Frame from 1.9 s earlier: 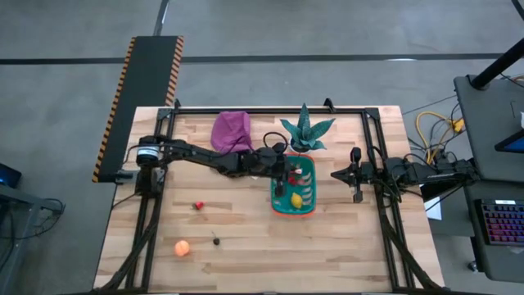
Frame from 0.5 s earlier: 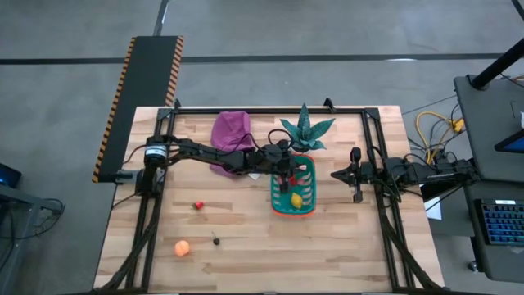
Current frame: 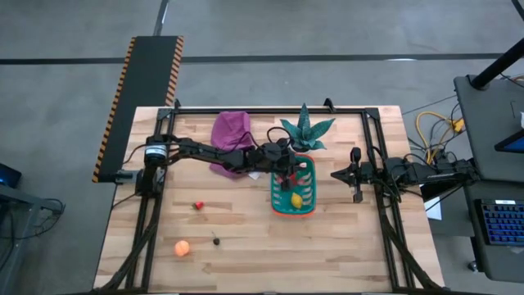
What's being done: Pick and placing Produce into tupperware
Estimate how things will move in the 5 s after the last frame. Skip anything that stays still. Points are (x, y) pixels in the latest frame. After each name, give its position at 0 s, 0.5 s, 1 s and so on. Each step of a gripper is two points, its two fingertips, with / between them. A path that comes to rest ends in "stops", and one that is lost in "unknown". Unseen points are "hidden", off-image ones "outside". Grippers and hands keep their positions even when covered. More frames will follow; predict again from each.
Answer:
robot's left gripper: (304, 163)/(304, 164) (304, 161)/(305, 165) (304, 160)/(305, 166) (307, 160)/(308, 166) (309, 145)/(310, 153) (297, 154)/(297, 164) (272, 157)/(274, 168) (255, 157)/(257, 166) (258, 157)/(261, 169) (242, 138)/(256, 159) (230, 166)/(241, 187)

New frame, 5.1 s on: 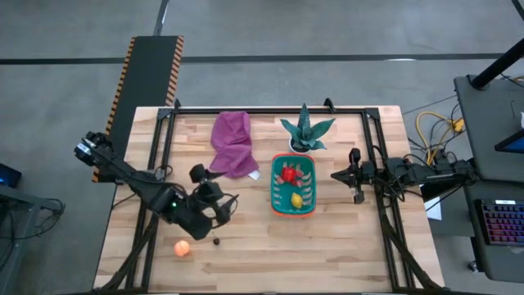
robot's left gripper: (227, 173)/(238, 193) (202, 198)/(216, 212) (191, 198)/(207, 209) (194, 200)/(208, 212) (195, 204)/(208, 216) (198, 201)/(209, 215) (199, 203)/(208, 214) (202, 205)/(206, 210) (204, 205)/(207, 210) (207, 205)/(209, 211) (213, 204)/(215, 210)

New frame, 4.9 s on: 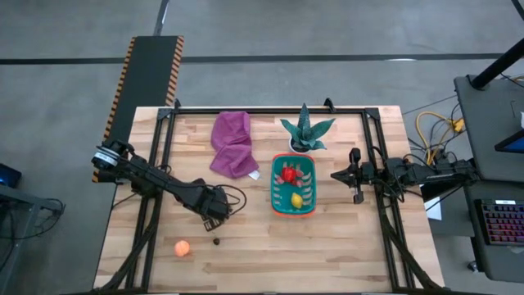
red strawberry: hidden hidden hidden hidden (282, 180) (293, 185) (292, 188) (290, 190) (290, 192) (290, 193) hidden
robot's left gripper: (211, 205)/(214, 211) (224, 202)/(226, 208) (243, 191)/(244, 198) (265, 178)/(266, 184) (285, 173)/(285, 181) (297, 179)/(297, 186) (296, 183)/(296, 190) (293, 186)/(293, 193) stops

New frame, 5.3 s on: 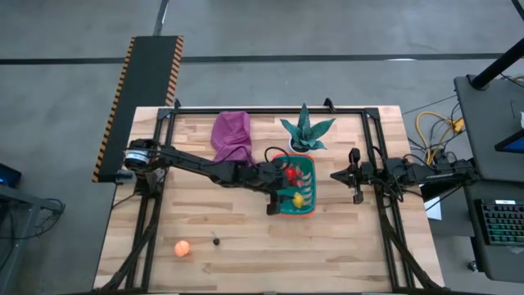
robot's left gripper: (295, 185)/(295, 195) (308, 176)/(307, 188) (307, 174)/(305, 195) (259, 183)/(262, 203) (224, 212)/(238, 221) (216, 240)/(232, 246) (213, 241)/(231, 244) (212, 243)/(229, 247) (215, 245)/(226, 247) (217, 244)/(222, 246) (226, 231)/(230, 235)

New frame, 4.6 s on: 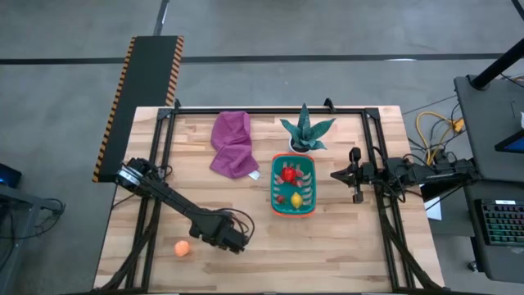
robot's left gripper: (218, 243)/(222, 245) (230, 227)/(233, 231) (251, 205)/(254, 209) (281, 181)/(283, 186) (289, 179)/(291, 184) (291, 183)/(294, 189) (291, 182)/(294, 190) (294, 182)/(295, 192) (278, 189)/(281, 208) (217, 220)/(231, 236) (182, 251)/(199, 265)

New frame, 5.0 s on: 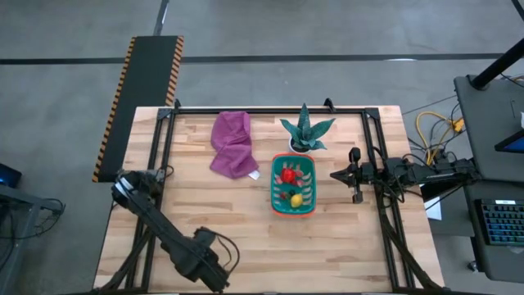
orange peach: hidden (182, 247) hidden hidden hidden hidden (224, 208) (245, 199) (280, 183) (295, 184) (302, 184)
robot's left gripper: (182, 251)/(199, 265) (178, 250)/(192, 266) (179, 247)/(191, 262) (177, 245)/(189, 260) (177, 244)/(187, 257) (180, 244)/(186, 253) (201, 229)/(209, 237) (258, 185)/(265, 195) (285, 173)/(289, 183) (289, 177)/(294, 191) (313, 170)/(315, 187)

